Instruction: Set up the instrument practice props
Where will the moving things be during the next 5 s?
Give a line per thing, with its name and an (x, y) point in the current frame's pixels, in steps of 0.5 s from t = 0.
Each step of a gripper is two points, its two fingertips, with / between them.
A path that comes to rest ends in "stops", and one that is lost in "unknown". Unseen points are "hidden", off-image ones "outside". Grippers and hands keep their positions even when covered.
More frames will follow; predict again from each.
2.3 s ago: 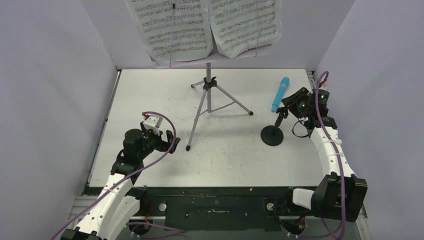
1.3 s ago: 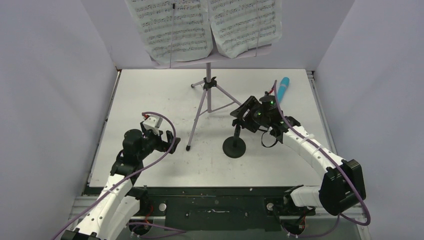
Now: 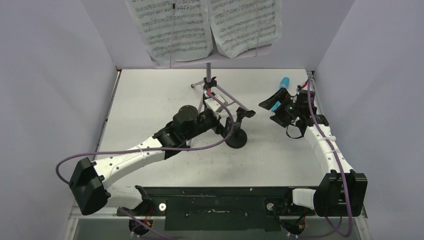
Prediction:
robot's left gripper: (225, 106)/(240, 123) (244, 99)/(251, 120) (245, 107)/(248, 119) (242, 110)/(244, 119) (240, 110)/(242, 119) (240, 110)/(242, 118) (240, 110)/(242, 118) (240, 110)/(242, 119) (240, 111)/(242, 119) (236, 106)/(240, 124) (217, 119)/(223, 140)
robot's right gripper: (260, 105)/(270, 117) (266, 106)/(277, 117) (265, 108)/(277, 120) (260, 107)/(270, 117) (256, 102)/(264, 112) (243, 108)/(249, 118) (243, 108)/(247, 114) (245, 109)/(248, 113) (245, 108)/(251, 114) (250, 97)/(261, 105) (268, 96)/(283, 104)

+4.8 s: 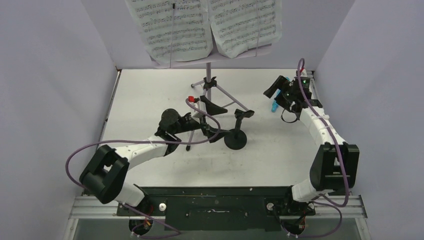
blue toy microphone: (280, 94) (280, 94) (280, 94) (281, 95) (278, 99) (283, 94) (286, 100) (281, 106) stops
robot's left gripper: (228, 111)/(232, 131) (207, 131)/(215, 150) (203, 137)/(211, 155) (204, 138)/(212, 157) (204, 139)/(212, 157) (206, 137)/(213, 156) (207, 136)/(215, 155) (220, 111)/(229, 131) (235, 100)/(243, 119) (242, 107)/(247, 124) (244, 108)/(248, 119)
robot's right gripper: (264, 93)/(278, 103) (270, 96)/(286, 102) (274, 93)/(287, 98) (279, 91)/(286, 94) (276, 96)/(281, 99) (280, 88)/(286, 90) (284, 94)/(290, 96) (277, 102)/(283, 101) (274, 104)/(280, 102) stops

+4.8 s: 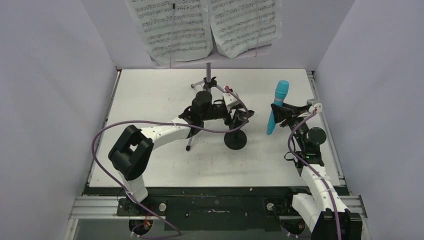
blue toy microphone: (278, 107) (277, 104) (255, 107) (248, 110) (244, 114) (241, 117) (238, 118) (237, 118) (230, 119) (225, 121) (226, 121)
black round-base microphone stand: (238, 131) (236, 133) (225, 141) (217, 147) (214, 150) (214, 150) (214, 150) (214, 148) stops
robot's left gripper: (244, 107)/(249, 120) (242, 111)/(245, 121) (231, 121)/(234, 130) (222, 125)/(226, 140) (214, 123)/(221, 144) (204, 125)/(212, 146) (208, 127)/(214, 147) (211, 123)/(217, 143) (212, 128)/(214, 134) (212, 128)/(214, 134) (210, 125)/(215, 137)
robot's right gripper: (273, 103)/(279, 102) (273, 101)/(279, 100) (251, 105)/(257, 102) (237, 112)/(242, 108) (242, 115)/(247, 110) (236, 118)/(241, 113) (234, 119)/(238, 113) (233, 119)/(237, 114) (226, 121)/(230, 115) (220, 123)/(224, 118) (219, 124)/(227, 114)

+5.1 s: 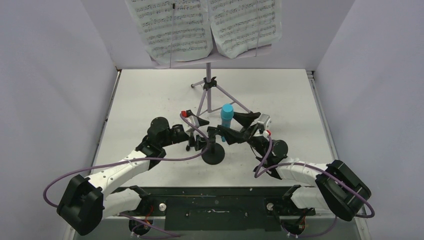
robot's left gripper: (210, 123)/(215, 138) (208, 120)/(215, 138) (208, 123)/(214, 139) (210, 129)/(213, 136) (211, 130)/(213, 136) (211, 130)/(213, 137) (212, 132)/(214, 139) (211, 127)/(214, 136) (213, 129)/(214, 135) (211, 123)/(216, 141) (209, 120)/(216, 141)
robot's right gripper: (219, 124)/(228, 111) (215, 111)/(229, 96) (208, 106)/(223, 94) (211, 109)/(221, 101) (215, 109)/(223, 104) (215, 108)/(223, 103) (210, 111)/(218, 105) (208, 114)/(215, 108) (208, 117)/(216, 110) (208, 117)/(216, 111) (203, 122)/(218, 108)

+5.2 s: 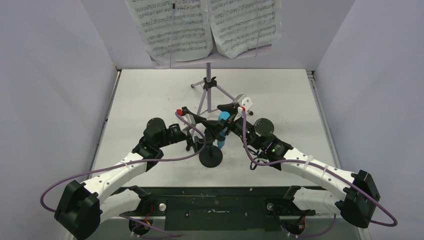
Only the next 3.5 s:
robot's left gripper: (207, 119)/(215, 139) (193, 113)/(203, 129) (172, 114)/(185, 124) (147, 128)/(163, 126) (135, 134)/(153, 128) (135, 129)/(155, 125) (138, 124)/(157, 121) (138, 124)/(157, 122)
robot's right gripper: (202, 120)/(217, 106) (212, 104)/(229, 91) (255, 85)/(274, 83) (271, 119)/(290, 123) (277, 124)/(296, 129) (282, 123)/(300, 129) (277, 121)/(295, 125) (276, 121)/(295, 125)

